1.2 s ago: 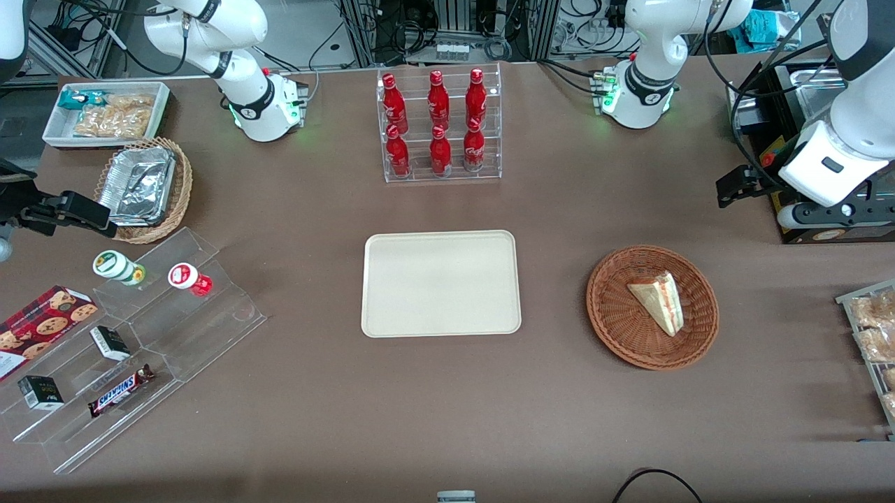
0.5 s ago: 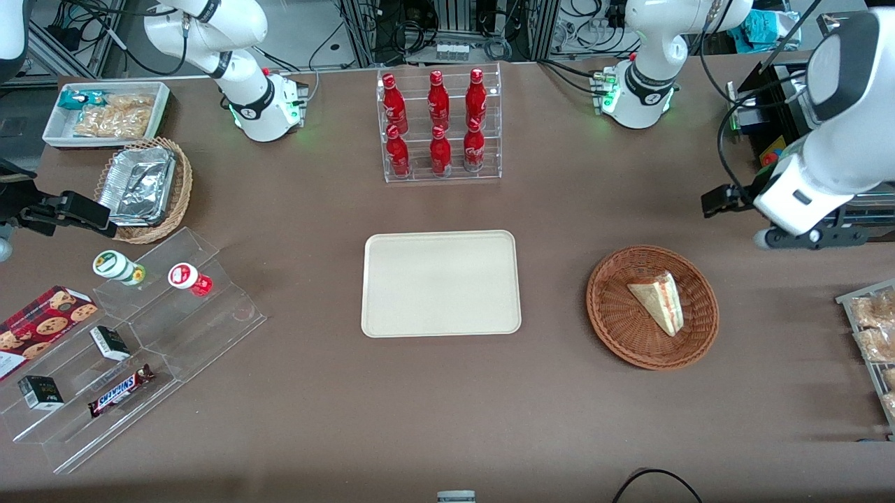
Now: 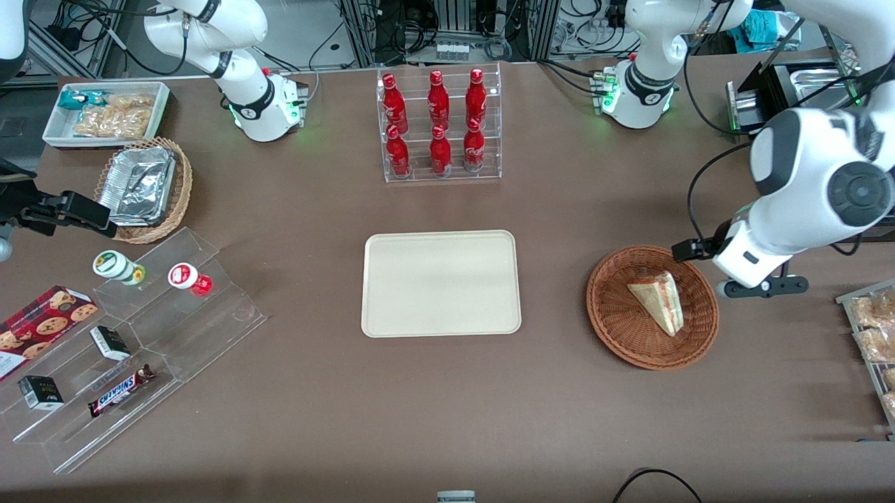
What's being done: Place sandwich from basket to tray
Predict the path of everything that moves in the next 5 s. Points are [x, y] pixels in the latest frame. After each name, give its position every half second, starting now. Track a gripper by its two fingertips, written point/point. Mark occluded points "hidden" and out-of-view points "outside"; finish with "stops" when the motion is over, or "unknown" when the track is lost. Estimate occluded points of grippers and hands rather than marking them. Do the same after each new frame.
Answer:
triangular sandwich: [659, 300] [659, 300] [659, 300] [660, 300] [657, 299] [582, 294] [501, 289] [460, 284] [443, 279] stops
gripper: [679, 258]/[725, 254] [660, 281]/[697, 267] [650, 298]/[679, 277] [653, 298]/[663, 288] [657, 288]/[663, 284] [581, 273]/[588, 272] [501, 273]/[507, 272] [456, 270]/[462, 269] [442, 266]/[448, 265] [427, 264]/[453, 261] [457, 258]/[498, 248]

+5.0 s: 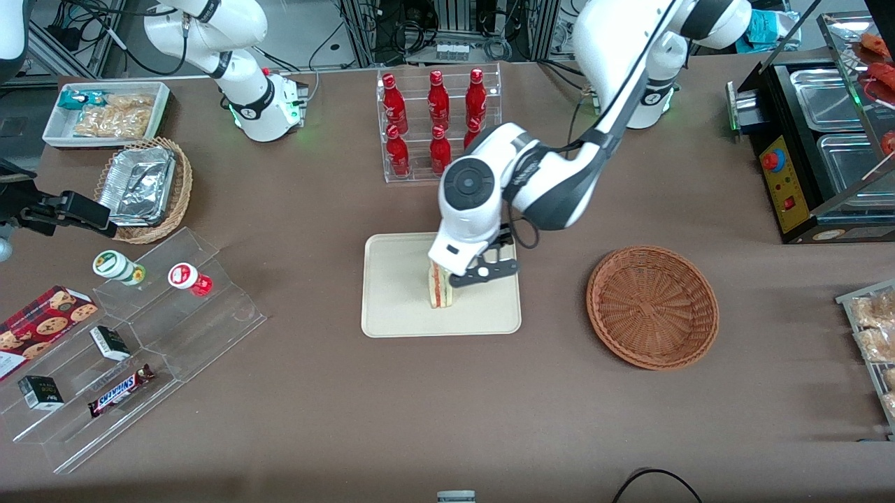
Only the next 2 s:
gripper: [454, 258]/[494, 249] [519, 270]/[560, 256] [586, 261]/[629, 250] [644, 230]/[691, 225] [703, 202]/[755, 203]

